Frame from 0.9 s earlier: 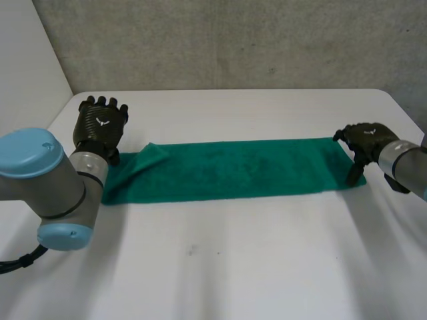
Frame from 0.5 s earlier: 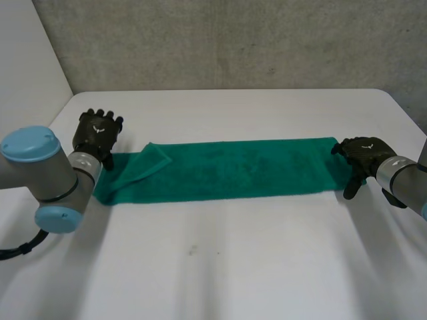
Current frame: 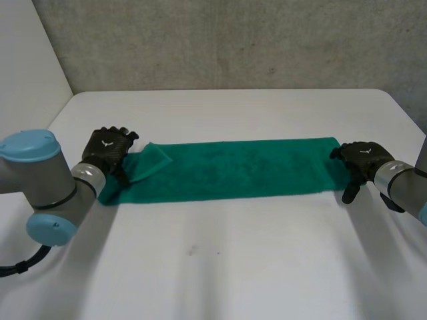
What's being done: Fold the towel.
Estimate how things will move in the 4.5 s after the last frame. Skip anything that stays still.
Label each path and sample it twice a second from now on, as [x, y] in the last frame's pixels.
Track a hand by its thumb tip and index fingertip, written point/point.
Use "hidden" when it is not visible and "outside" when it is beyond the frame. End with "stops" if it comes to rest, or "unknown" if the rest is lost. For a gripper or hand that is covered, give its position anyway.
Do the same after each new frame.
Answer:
green towel: [231, 171] [227, 169] [225, 170] [230, 169] [274, 177] [244, 182] [234, 183] [238, 181] [213, 184] [213, 184]
left robot hand: [125, 185]/[135, 139] [95, 171]/[92, 132] [113, 171]/[118, 125] [121, 185]/[126, 139] [118, 192]/[124, 143] [116, 191]/[120, 139] [165, 177]/[173, 125] [178, 197]/[188, 148] [158, 194]/[165, 141] [198, 181]/[201, 126]
right robot hand: [346, 201]/[331, 157] [348, 202]/[332, 158] [350, 193]/[336, 156] [357, 181]/[351, 162] [411, 158]/[405, 140] [228, 179]/[214, 166] [250, 189]/[229, 148] [298, 183]/[285, 155] [197, 207]/[163, 167] [245, 191]/[223, 140]

